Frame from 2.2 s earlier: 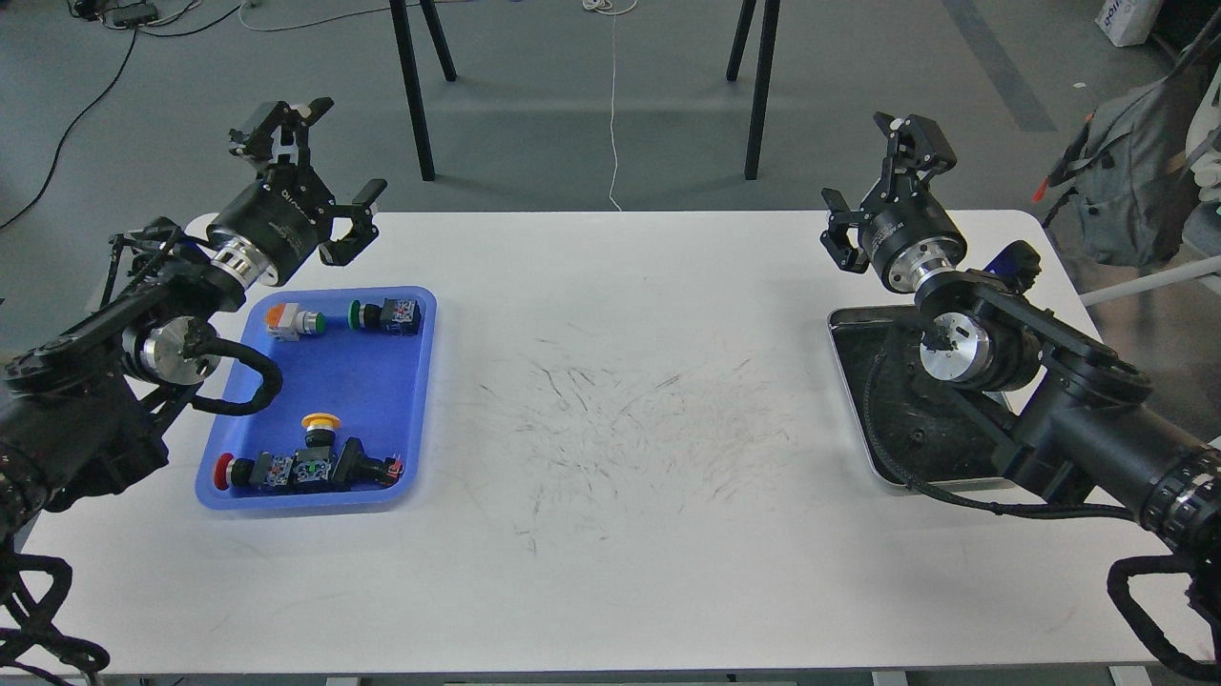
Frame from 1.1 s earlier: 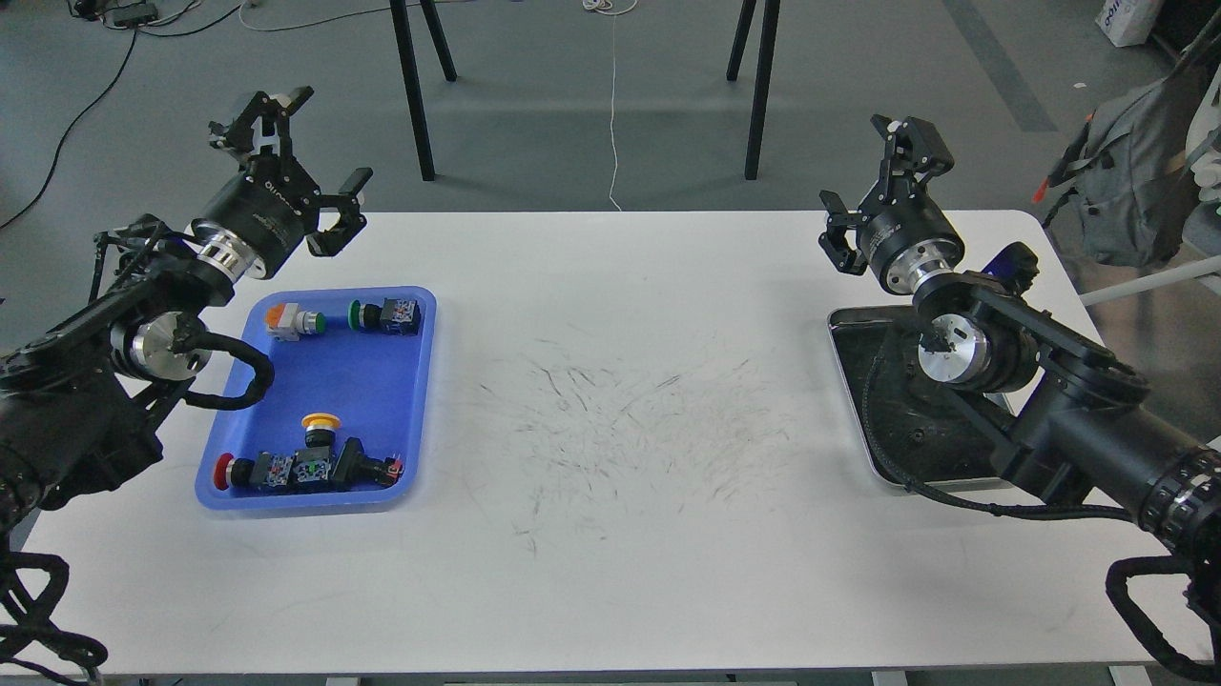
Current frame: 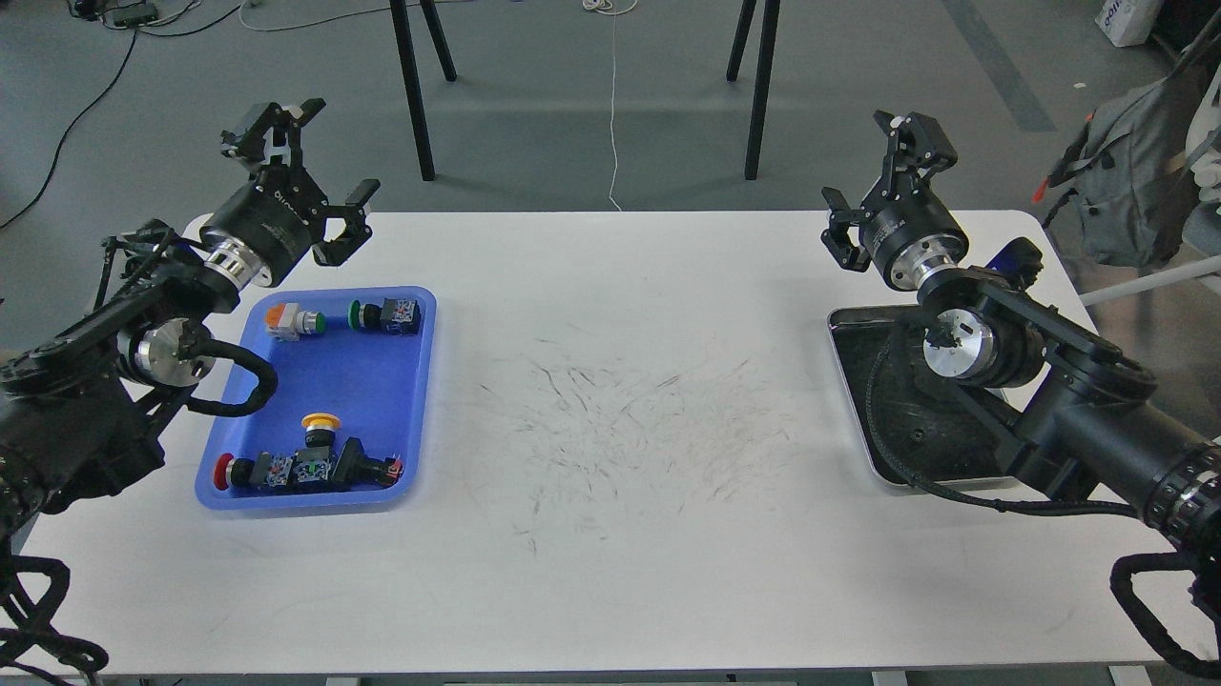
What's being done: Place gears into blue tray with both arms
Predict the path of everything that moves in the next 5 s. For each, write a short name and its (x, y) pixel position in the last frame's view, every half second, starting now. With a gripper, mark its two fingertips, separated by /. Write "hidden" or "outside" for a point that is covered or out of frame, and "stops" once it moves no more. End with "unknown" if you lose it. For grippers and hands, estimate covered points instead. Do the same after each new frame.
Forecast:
small black gear: (906, 370) (906, 370) (906, 370) (906, 370) (906, 370) (906, 370) hidden (870, 409) (887, 406) stops
robot's left gripper: (317, 108)/(367, 181) (324, 112)/(373, 185) (324, 111)/(374, 183) (339, 112)/(389, 185) (345, 110)/(395, 182) (339, 104)/(392, 175) (335, 102)/(389, 173) (334, 101)/(389, 172) (333, 104)/(387, 174) (341, 114)/(394, 183) (340, 117)/(393, 186)
robot's right gripper: (877, 116)/(828, 185) (869, 124)/(824, 195) (901, 128)/(878, 206) (954, 213)/(976, 284) (962, 303)/(1021, 340) (918, 347)/(988, 348) (889, 362)/(952, 357) (898, 367)/(942, 362) (909, 373)/(933, 369) (912, 372)/(919, 371) (899, 370)/(923, 367)

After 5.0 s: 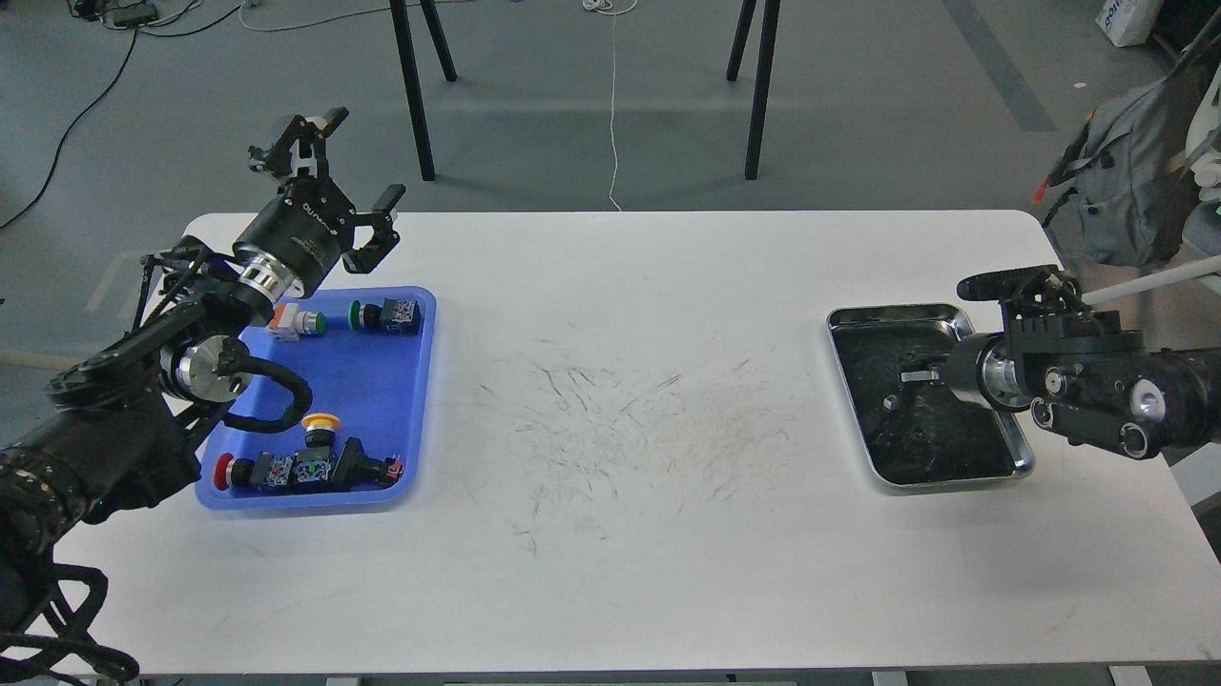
small black gear: (891, 402) (884, 400) (885, 397) (885, 394) (859, 353) (762, 313) (604, 346) (543, 423) (546, 443) (536, 457) (515, 468)
robot's left gripper: (340, 117)/(393, 186) (340, 118)/(392, 187) (339, 118)/(391, 187) (339, 119)/(391, 188) (339, 119)/(392, 188) (316, 115)/(370, 185) (266, 117)/(321, 187) (256, 117)/(313, 188) stops
robot's right gripper: (899, 370)/(924, 367) (901, 354)/(938, 350) (900, 355)/(937, 350) (905, 365)/(921, 363) (900, 352)/(901, 352) (755, 259)/(755, 259) (584, 353)/(585, 353) (539, 433)/(540, 433) (541, 451)/(546, 452) (543, 451)/(560, 457) (543, 437)/(574, 448)

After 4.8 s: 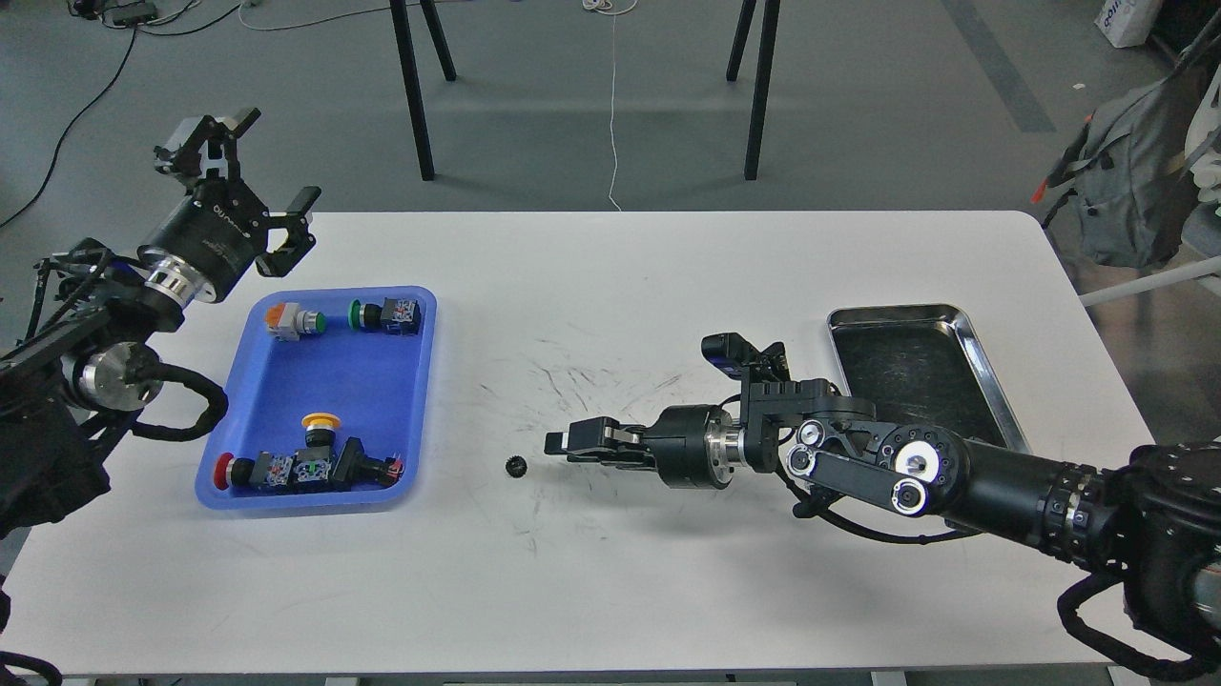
robot's left gripper: (251, 117)/(307, 188) (270, 131)/(321, 202) (346, 146)/(383, 226) (357, 129)/(406, 213) (383, 222)/(419, 303) (328, 234)/(338, 317) (307, 245)/(308, 323) (330, 288)/(291, 321) (462, 410)/(415, 368) (512, 507)/(478, 437) (538, 507)/(513, 443)
robot's right gripper: (545, 446)/(573, 456) (577, 321)/(604, 345) (738, 141)/(743, 187) (796, 141)/(791, 190) (804, 149)/(799, 197) (806, 160)/(801, 208) (810, 166)/(805, 215) (858, 173)/(848, 228) (873, 184)/(862, 239) (880, 184)/(868, 239) (929, 156)/(908, 218)

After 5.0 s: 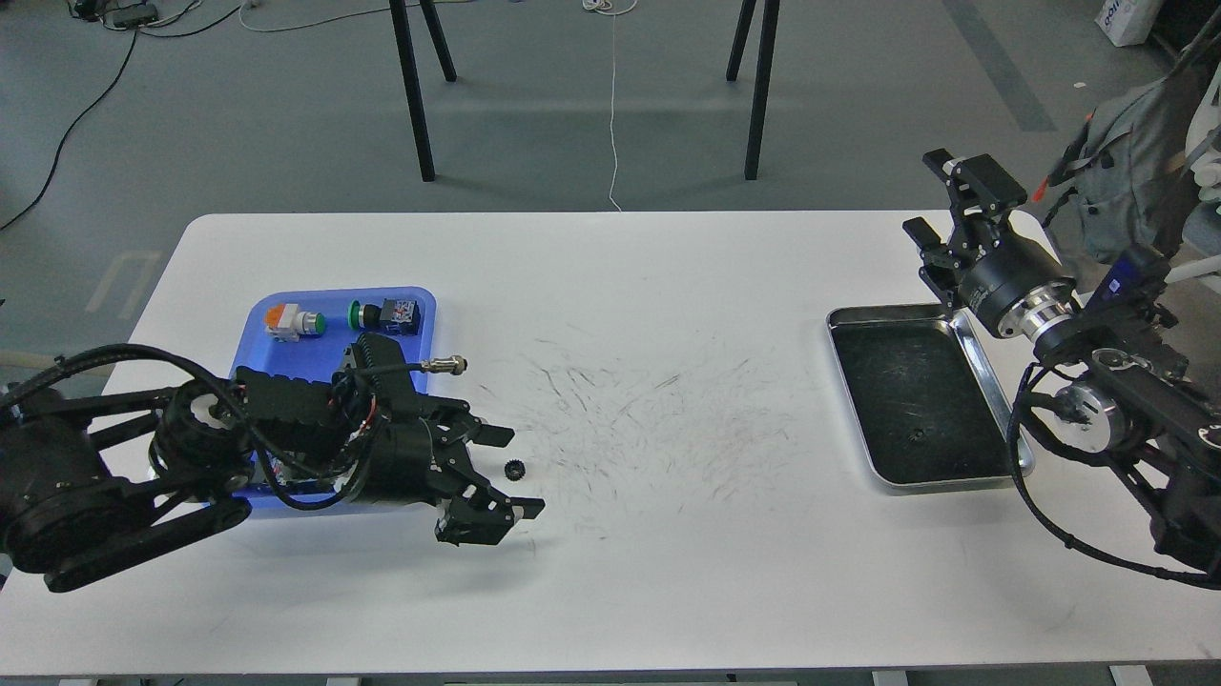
small black gear: (515, 469) (515, 469) (515, 469) (515, 469) (516, 469) (517, 470) (499, 424) (453, 309) (353, 344) (338, 362) (332, 371)
robot's left gripper: (541, 508)/(515, 445) (539, 497)/(516, 442) (540, 491)/(520, 445) (525, 490)/(509, 454) (525, 487)/(513, 460) (529, 482)/(521, 464) (526, 450)/(521, 441) (456, 305)/(449, 299) (355, 335)/(347, 332) (347, 359)/(334, 354) (341, 364)/(311, 353)

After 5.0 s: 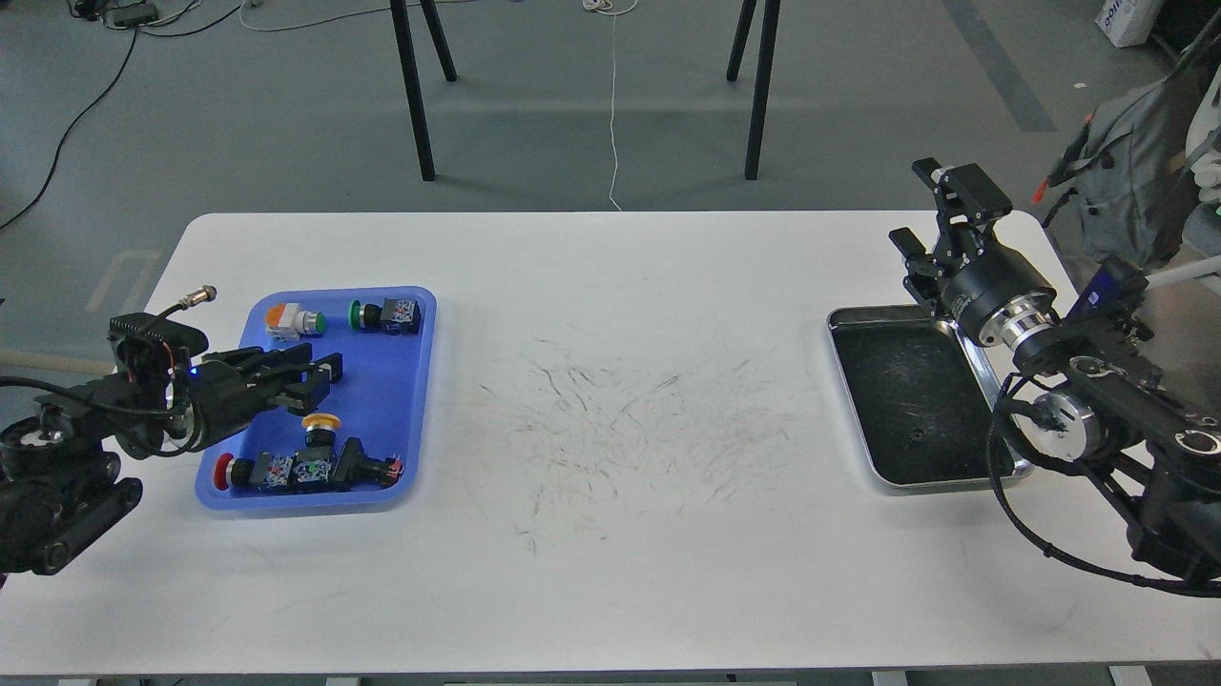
small black gear: (918, 434) (918, 434) (918, 434) (918, 434) (918, 434) (918, 434) (918, 434) hidden hidden (907, 455) (895, 472)
robot's left gripper: (341, 363)/(311, 352) (330, 244)/(282, 250) (257, 77)/(252, 139) (278, 49)/(310, 125) (369, 52)/(399, 129) (370, 46)/(402, 124) (356, 42)/(393, 119) (350, 42)/(388, 119) stops
robot's right gripper: (917, 164)/(895, 227) (926, 159)/(902, 225) (961, 183)/(945, 250) (1009, 279)/(1028, 339) (983, 379)/(1046, 394) (967, 412)/(1027, 405) (912, 421)/(968, 399) (900, 439)/(950, 412) (897, 441)/(941, 417) (908, 442)/(940, 424) (914, 445)/(931, 436)

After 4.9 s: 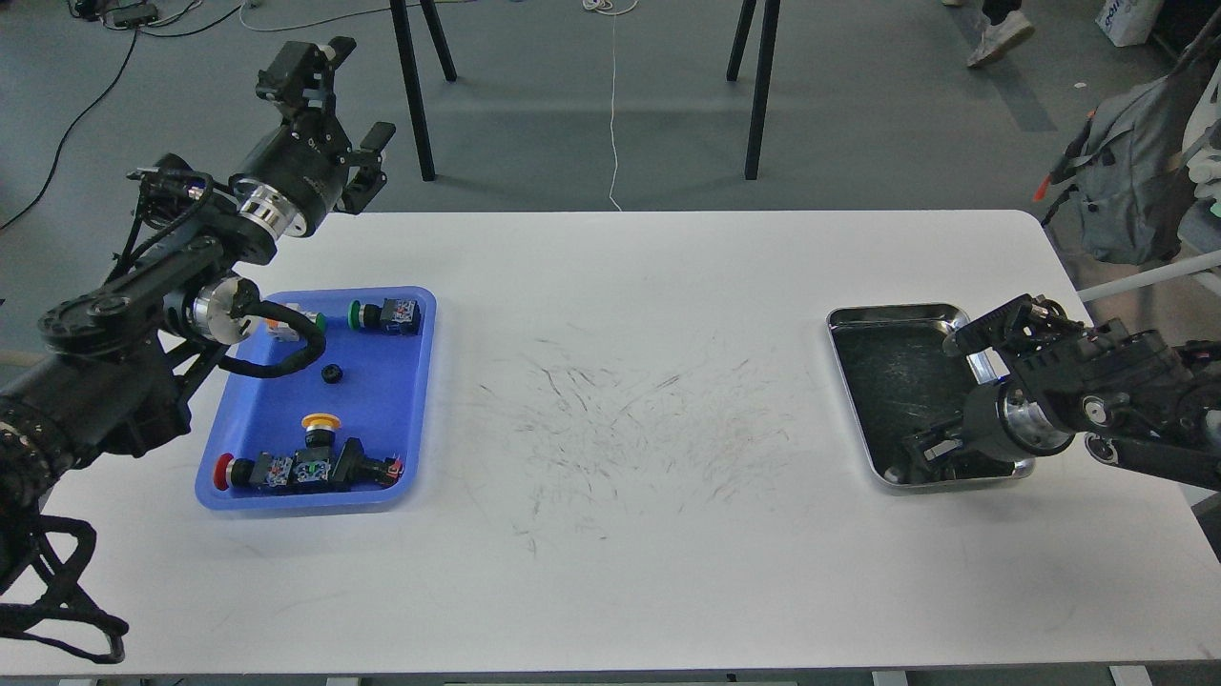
small black gear: (895, 473) (897, 471) (883, 363) (712, 332) (581, 349) (577, 379) (572, 409) (572, 416) stops
robot's left gripper: (344, 46)/(382, 123) (344, 49)/(382, 126) (344, 58)/(380, 134) (306, 62)/(344, 138) (287, 62)/(326, 138) (281, 61)/(319, 137) (275, 64)/(314, 140) (265, 62)/(306, 138) (267, 65)/(312, 141) (295, 65)/(347, 141) (357, 86)/(400, 162)
robot's right gripper: (912, 446)/(933, 433) (921, 440)/(922, 439) (882, 360)/(883, 359) (709, 290)/(709, 290) (567, 361)/(568, 360) (565, 411)/(565, 410) (571, 423)/(572, 422) (565, 431)/(584, 412) (562, 429)/(588, 403) (522, 304)/(570, 291) (606, 128)/(649, 169)

